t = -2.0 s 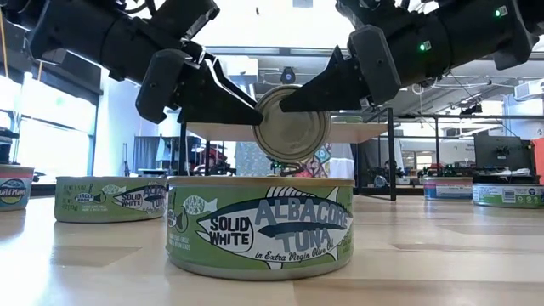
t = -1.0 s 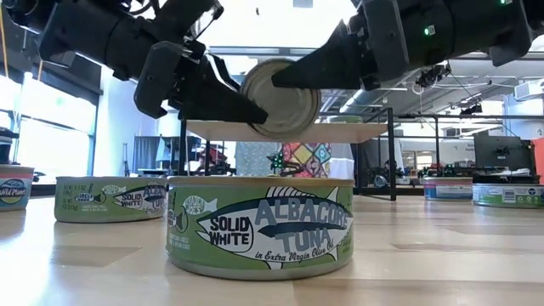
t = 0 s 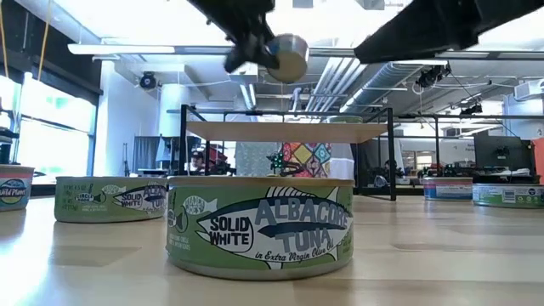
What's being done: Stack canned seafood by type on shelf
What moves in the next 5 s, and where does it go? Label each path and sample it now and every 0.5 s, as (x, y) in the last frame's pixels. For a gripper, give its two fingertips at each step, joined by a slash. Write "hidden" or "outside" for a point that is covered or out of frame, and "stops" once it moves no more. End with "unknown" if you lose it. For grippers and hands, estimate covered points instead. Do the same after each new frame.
blue and pink seafood can: (286, 59) (283, 107) (280, 110) (277, 116) (286, 117) (278, 120) stops
robot's left gripper: (279, 53)/(277, 66) (279, 94)/(273, 110) (268, 96)/(259, 115) (260, 92)/(254, 102) (275, 112)/(273, 118) (277, 110)/(277, 110) (281, 107)/(281, 107) (277, 98)/(276, 103) (254, 82)/(254, 85) (257, 97)/(257, 99) (257, 99)/(258, 102)
robot's right gripper: (355, 54)/(360, 60) (360, 64)/(366, 69) (360, 67)/(366, 71) (355, 73)/(362, 76) (346, 81)/(355, 84) (347, 82)/(355, 84) (347, 82)/(355, 85) (337, 63)/(348, 71) (328, 73)/(332, 76) (339, 117)/(339, 117) (336, 117)/(336, 117)

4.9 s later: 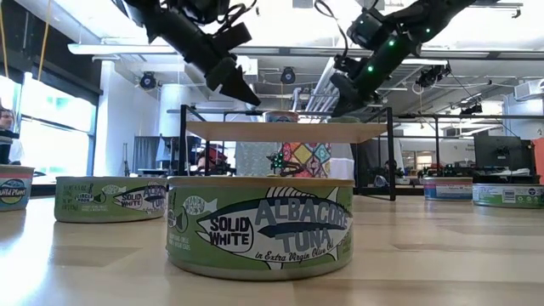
robot's left gripper: (256, 101)/(257, 104) (262, 84)/(264, 87) (271, 91)/(272, 92) (282, 119)/(282, 119) (278, 92)/(278, 92) (263, 60)/(263, 60) (180, 63)/(180, 63) (137, 121)/(134, 120) (147, 166)/(131, 167) (131, 106)/(129, 101) (121, 120)/(127, 120)
robot's right gripper: (334, 120)/(334, 120) (315, 86)/(315, 86) (326, 105)/(326, 105) (326, 105)/(326, 105) (320, 96)/(320, 96) (328, 94)/(328, 94) (319, 13)/(319, 14) (232, 94)/(233, 106) (290, 108)/(290, 111) (294, 91)/(295, 96) (292, 112)/(294, 114)

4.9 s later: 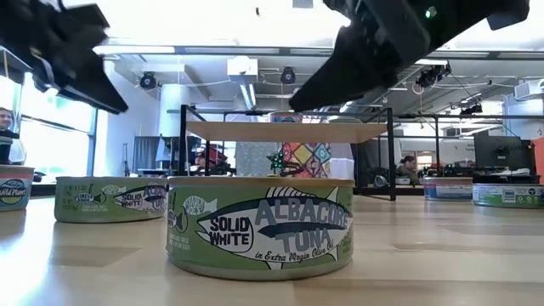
green and red light tuna can: hidden hidden hidden hidden hidden hidden hidden (176, 182) (184, 173) hidden hidden
robot's left gripper: (121, 111)/(126, 110) (114, 161)/(126, 164) (125, 179)/(133, 183) (135, 189)/(135, 189) (158, 136)/(157, 136) (110, 164)/(95, 168) (131, 193)/(130, 194) (158, 158)/(158, 158) (177, 147)/(177, 147) (190, 138)/(190, 138) (189, 134)/(189, 134)
robot's right gripper: (292, 107)/(294, 110) (293, 113)/(295, 115) (294, 115)/(296, 116) (299, 111)/(299, 113) (299, 108)/(297, 110) (291, 113)/(292, 114) (291, 111)/(292, 113) (290, 109)/(291, 111) (248, 156)/(245, 141) (195, 185)/(200, 159) (213, 178)/(214, 174)

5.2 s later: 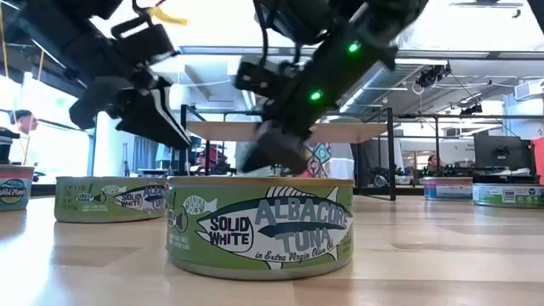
robot's left gripper: (188, 146)/(187, 148) (212, 184)/(210, 186) (218, 148)/(207, 150) (223, 203)/(214, 211) (230, 193)/(230, 193) (244, 140)/(244, 140) (245, 136)/(245, 136) (239, 146)/(235, 150) (216, 179)/(201, 189) (235, 189)/(223, 200) (244, 165)/(233, 177)
robot's right gripper: (246, 168)/(248, 161) (306, 145)/(308, 138) (317, 142)/(319, 134) (325, 142)/(326, 134) (397, 136)/(397, 125) (408, 107)/(410, 98) (369, 145)/(368, 134) (277, 181)/(276, 171) (273, 182)/(271, 175) (280, 194)/(269, 181) (264, 193)/(263, 191)

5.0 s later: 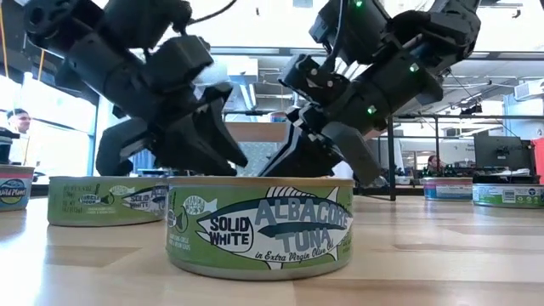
green and red light tuna can: hidden hidden hidden hidden hidden (248, 176) (249, 171) (249, 165) (251, 110) (246, 77) (231, 104)
green albacore tuna can: (108, 201) (126, 199) (136, 198) (120, 199) (111, 199) (124, 198) stops
robot's left gripper: (243, 168)/(233, 179) (252, 157)/(241, 175) (247, 171)/(237, 186) (230, 136)/(219, 152) (236, 150)/(223, 170) (242, 164)/(232, 181) (233, 176)/(223, 192) (231, 179)/(224, 192) (235, 115)/(233, 124) (239, 70)/(238, 79) (225, 97)/(220, 110)
robot's right gripper: (265, 194)/(265, 193) (258, 163)/(258, 163) (260, 165)/(259, 164) (261, 196)/(259, 191) (249, 174)/(249, 173) (236, 156)/(236, 156) (239, 143)/(239, 143) (238, 134)/(238, 134) (321, 106)/(321, 106) (383, 88)/(383, 88) (380, 91)/(380, 91)

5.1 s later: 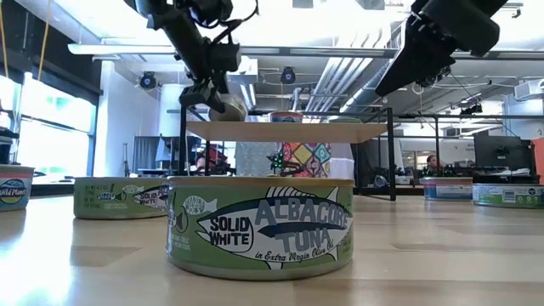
green and red light tuna can: (227, 111) (230, 120) (230, 120) (234, 123) stops
green albacore tuna can: (125, 198) (125, 198) (125, 198) (125, 198) (125, 198) (125, 198) (125, 198) (125, 198) (136, 199) (143, 200) (143, 200)
blue Wild Planet can: (3, 188) (3, 188) (3, 188) (3, 188) (3, 188) (3, 188) (3, 188) (3, 188) (84, 187) (132, 187) (132, 187)
robot's left gripper: (227, 98)/(222, 111) (228, 95)/(222, 106) (230, 103)/(230, 105) (229, 112)/(229, 113) (232, 79)/(232, 79) (214, 80)/(214, 80) (179, 70)/(179, 70) (37, 110)/(37, 110) (81, 168)/(81, 168) (171, 120)/(171, 120) (186, 162)/(186, 162)
robot's right gripper: (379, 92)/(379, 92) (379, 92)/(379, 92) (373, 95)/(373, 95) (371, 96)/(371, 96) (361, 134)/(361, 134) (319, 101)/(319, 101) (283, 92)/(280, 96) (265, 136)/(263, 135) (261, 135)/(260, 133) (257, 136)/(258, 136) (249, 141)/(252, 142)

